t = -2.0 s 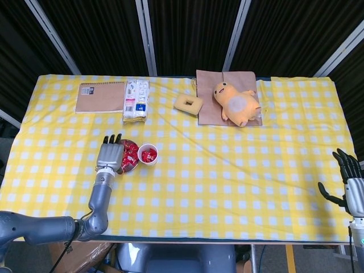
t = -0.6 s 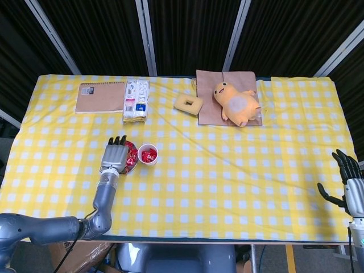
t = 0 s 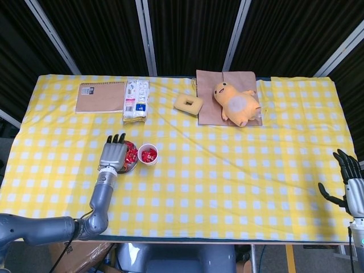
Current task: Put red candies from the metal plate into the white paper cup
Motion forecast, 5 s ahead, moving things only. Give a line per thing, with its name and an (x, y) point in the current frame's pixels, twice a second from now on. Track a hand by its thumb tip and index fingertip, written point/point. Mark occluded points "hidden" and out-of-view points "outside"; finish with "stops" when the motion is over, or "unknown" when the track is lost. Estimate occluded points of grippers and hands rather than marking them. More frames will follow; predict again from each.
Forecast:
red wrapped candy: (125, 158) (126, 135) (146, 146) (149, 150) (149, 154) stops
left robot hand: (124, 162)/(125, 154) (124, 140)/(126, 131) (144, 151)/(147, 141) (146, 156)/(149, 146) (130, 153)/(134, 139) (114, 157)/(117, 143) (108, 161)/(109, 148) (112, 164)/(114, 151) stops

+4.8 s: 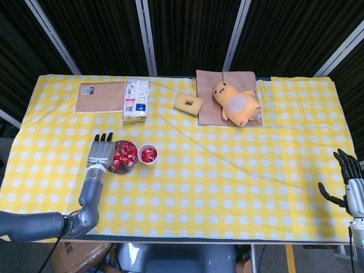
red wrapped candy: (117, 162) (117, 162) (117, 162) (118, 159) (126, 152) (140, 149) (145, 153) (141, 152) stops
left robot hand: (113, 166)/(115, 152) (114, 167)/(116, 153) (115, 167)/(117, 156) (116, 163)/(119, 154) (125, 156)/(128, 147) (140, 153)/(142, 144) (145, 158)/(147, 146) (142, 157)/(145, 141) (128, 160)/(132, 141) (118, 163)/(121, 146) (117, 166)/(121, 151)

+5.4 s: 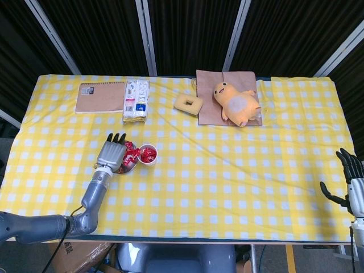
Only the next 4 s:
red wrapped candy: (124, 158) (124, 158) (124, 158) (123, 159) (126, 151) (139, 150) (143, 154) (144, 156) (146, 155)
left robot hand: (121, 168)/(125, 153) (123, 167)/(127, 152) (122, 167)/(126, 154) (121, 164)/(124, 156) (124, 156)/(127, 146) (138, 154)/(140, 146) (142, 157)/(144, 150) (142, 160)/(146, 150) (142, 160)/(147, 143)

